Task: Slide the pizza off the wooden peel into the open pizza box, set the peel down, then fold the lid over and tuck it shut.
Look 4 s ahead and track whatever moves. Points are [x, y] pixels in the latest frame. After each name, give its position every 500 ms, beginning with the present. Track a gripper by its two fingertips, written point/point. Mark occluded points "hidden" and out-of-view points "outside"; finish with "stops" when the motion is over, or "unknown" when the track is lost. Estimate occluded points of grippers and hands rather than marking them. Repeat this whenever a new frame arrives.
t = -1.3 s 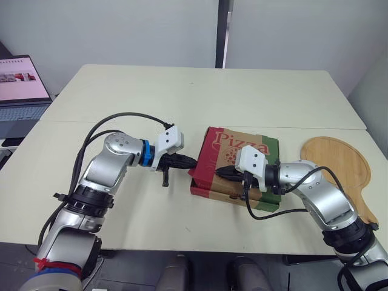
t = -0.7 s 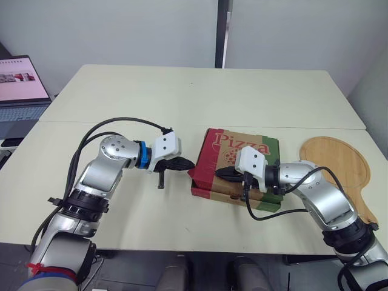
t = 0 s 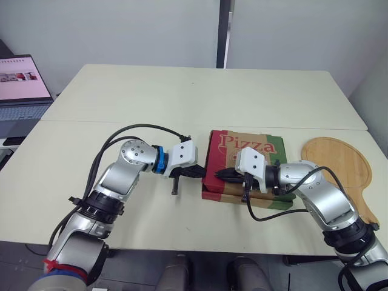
cardboard pizza box: [247, 169] [252, 167] [255, 167] stops
left gripper: [206, 171]/[205, 175] [211, 168]/[210, 171] [213, 170]/[211, 173] [213, 173]/[212, 177] [213, 175]/[211, 178] [204, 177]/[204, 179] [196, 179]/[195, 181] [157, 177]/[157, 179] [134, 176]/[134, 178]
right gripper: [215, 173]/[215, 175] [223, 169]/[224, 171] [229, 167]/[229, 169] [229, 169]/[229, 171] [230, 172]/[231, 174] [236, 176]/[237, 178] [256, 175]/[257, 177] [307, 174]/[308, 176] [338, 173]/[338, 175]

